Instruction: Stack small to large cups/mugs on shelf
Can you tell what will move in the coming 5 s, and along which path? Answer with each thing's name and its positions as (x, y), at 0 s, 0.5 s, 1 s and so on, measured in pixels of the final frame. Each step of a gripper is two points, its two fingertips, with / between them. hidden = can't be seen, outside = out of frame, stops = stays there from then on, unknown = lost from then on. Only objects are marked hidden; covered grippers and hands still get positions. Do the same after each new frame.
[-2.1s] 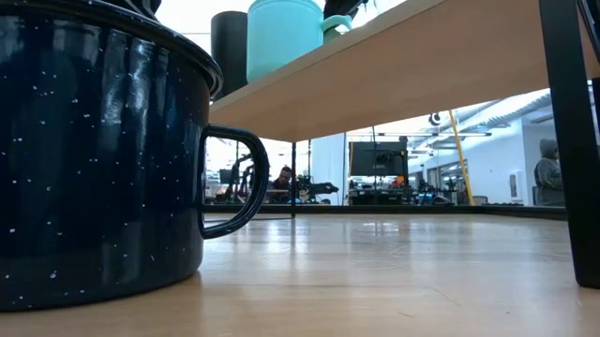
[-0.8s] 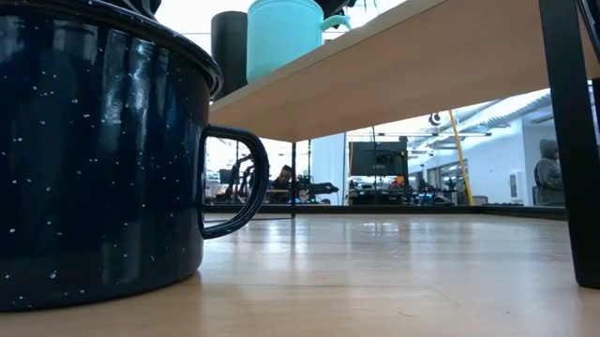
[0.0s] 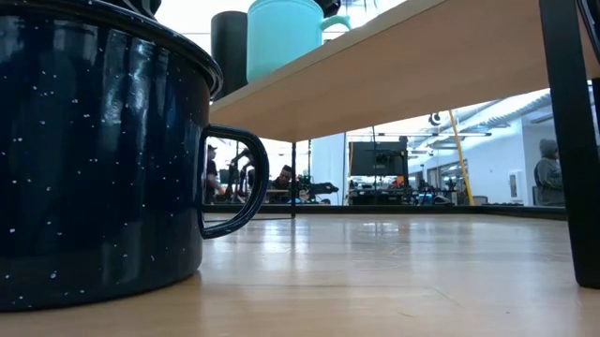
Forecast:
left gripper: (293, 26)/(316, 28) outside (356, 31)/(373, 25) (352, 45)/(376, 40) (352, 51)/(375, 46) (352, 38)/(373, 35) outside outside outside outside outside

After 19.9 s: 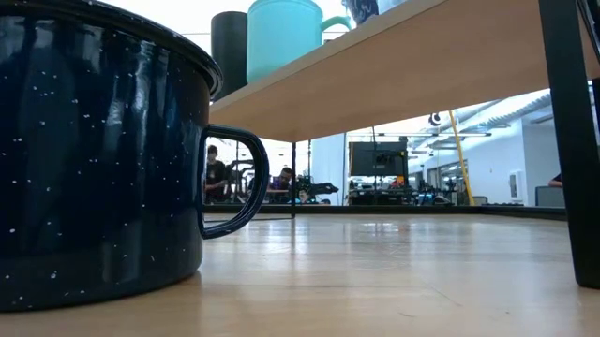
navy tumbler with white lettering: (361, 5) (356, 7) (352, 9) (349, 13) (350, 20) (351, 27) (352, 30) (359, 35) (363, 39) stops

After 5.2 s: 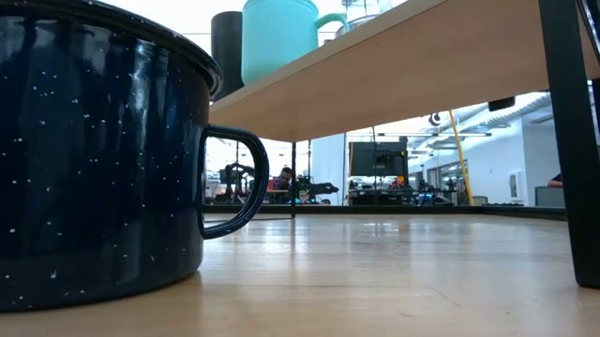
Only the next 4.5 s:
navy tumbler with white lettering: (363, 39) (363, 39) (363, 39) (363, 39) (354, 38) (349, 35) stops

